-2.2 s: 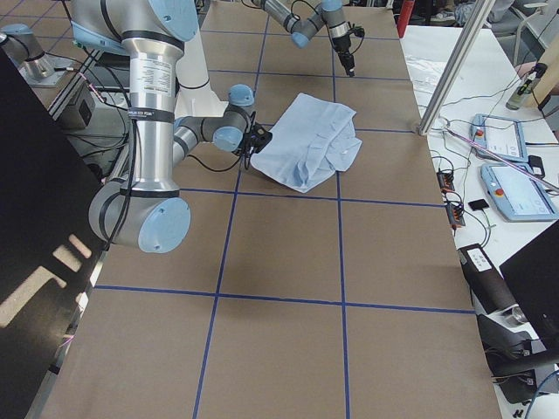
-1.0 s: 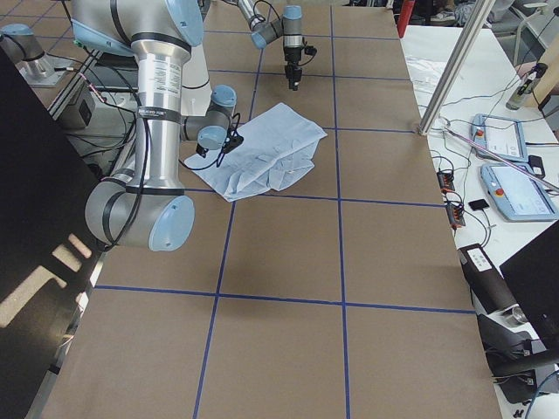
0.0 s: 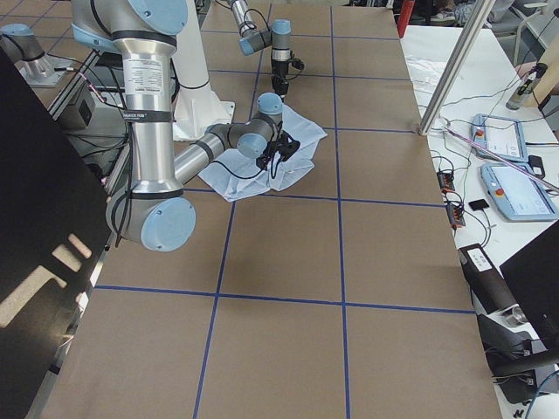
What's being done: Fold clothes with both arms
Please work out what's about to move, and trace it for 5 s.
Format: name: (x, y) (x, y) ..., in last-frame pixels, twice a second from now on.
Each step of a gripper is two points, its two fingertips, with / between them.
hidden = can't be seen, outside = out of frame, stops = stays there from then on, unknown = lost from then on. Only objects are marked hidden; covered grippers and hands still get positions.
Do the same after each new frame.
light blue shirt: (260, 155) (260, 155) (270, 147) (281, 140) (297, 134) (308, 130) stops
robot's left gripper: (275, 104)/(278, 107) (276, 105)/(279, 108) (286, 103)/(286, 103) (319, 93)/(319, 93) (351, 94)/(351, 94) (356, 93)/(357, 94) (347, 82)/(350, 84) (343, 74)/(345, 76) stops
robot's right gripper: (286, 159)/(272, 174) (286, 161)/(272, 176) (286, 165)/(272, 179) (287, 163)/(273, 177) (291, 157)/(277, 172) (296, 144)/(284, 159) (283, 128)/(273, 142) (263, 126)/(262, 138) (258, 128)/(266, 137) (258, 131)/(267, 139) (259, 134)/(268, 143)

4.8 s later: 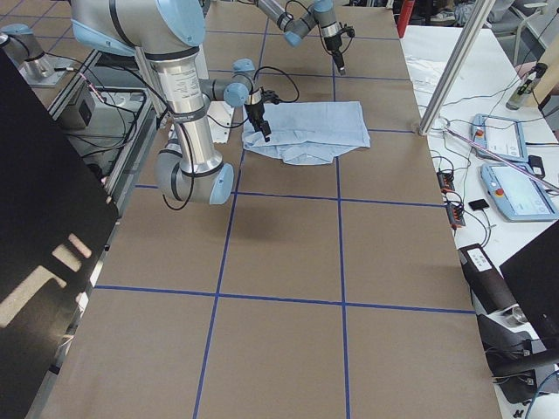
robot's left gripper: (341, 73)/(343, 75) (341, 72)/(343, 75) (341, 71)/(343, 73) (342, 69)/(344, 71) (341, 67)/(343, 69) (339, 65)/(341, 67) stops
robot's right gripper: (258, 133)/(268, 141) (261, 140)/(270, 148) (257, 153)/(266, 163) (252, 158)/(260, 168) (264, 145)/(270, 155) (275, 145)/(281, 156) (284, 154)/(291, 167) (281, 164)/(288, 177) (283, 148)/(284, 163) (270, 137)/(260, 150) (266, 136)/(251, 146)

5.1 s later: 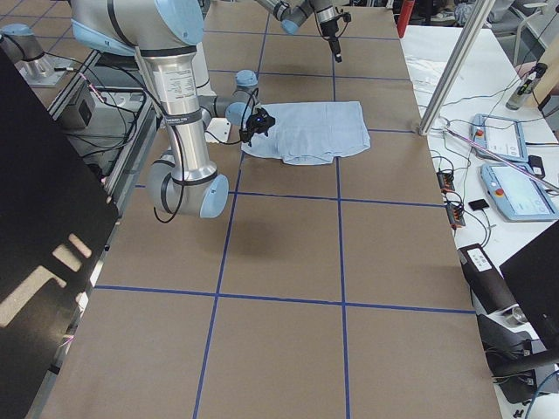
robot's left gripper: (338, 61)/(340, 63) (338, 61)/(340, 63) (338, 61)/(340, 63) (338, 61)/(340, 63) (337, 59)/(339, 61) (337, 59)/(339, 60) (320, 68)/(324, 69) (279, 83)/(285, 84) (253, 98)/(259, 100) (248, 103)/(254, 105) (247, 105)/(253, 108)
robot's right gripper: (266, 136)/(251, 146) (264, 140)/(248, 149) (257, 141)/(241, 149) (256, 142)/(240, 150) (252, 145)/(244, 149) (250, 145)/(250, 145) (250, 140)/(250, 140) stops

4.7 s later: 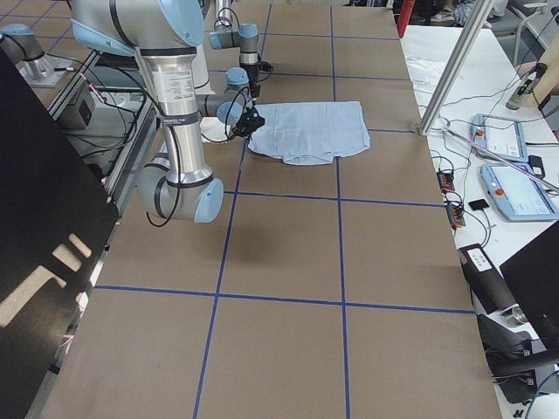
light blue shirt: (309, 132) (309, 131) (309, 130) (312, 130) (317, 129) (325, 128) (332, 128) (336, 129) stops
robot's left gripper: (247, 103)/(254, 106) (247, 106)/(253, 109) (250, 108)/(250, 108) (259, 94)/(259, 94) (290, 77)/(290, 76) (313, 78)/(313, 78) (336, 85)/(336, 85) (353, 91)/(353, 91) (362, 95)/(363, 95) (365, 91)/(371, 91) (366, 85)/(371, 86)
robot's right gripper: (250, 140)/(250, 140) (250, 140)/(250, 140) (250, 139)/(250, 139) (258, 133)/(258, 133) (284, 123)/(284, 124) (312, 121)/(311, 121) (344, 120)/(344, 120) (361, 127)/(361, 127) (364, 135)/(364, 135) (374, 133)/(371, 136) (380, 129)/(371, 138)

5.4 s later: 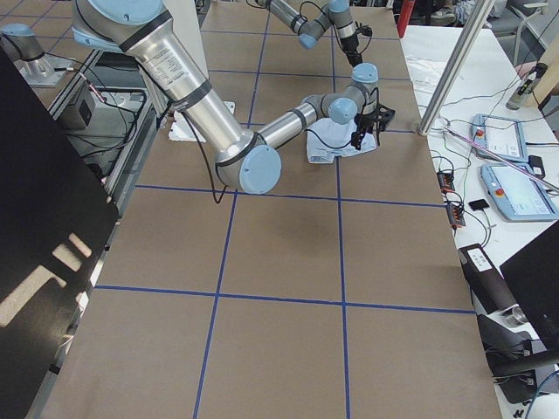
robot's left gripper: (356, 71)/(359, 73) (348, 39)/(348, 43) (336, 16)/(332, 22) (323, 3)/(317, 11) outside/(316, 6) outside/(316, 5) outside/(314, 5) stops
robot's right gripper: (367, 137)/(357, 153) (359, 174)/(356, 195) (352, 217)/(355, 242) (342, 237)/(344, 266) (322, 258)/(326, 286) (318, 255)/(321, 284) (317, 252)/(321, 281) (319, 250)/(324, 278) (317, 255)/(320, 283) stops

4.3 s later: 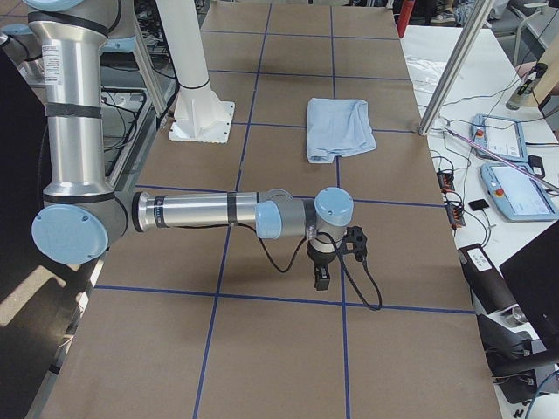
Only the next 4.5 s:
robot's right gripper: (315, 256)/(319, 285) (313, 256)/(317, 285) (313, 254)/(316, 283) (313, 253)/(317, 282) (314, 250)/(318, 279) (315, 248)/(319, 276) (315, 247)/(319, 276) (315, 245)/(320, 274) (316, 243)/(320, 271) (316, 240)/(321, 268)

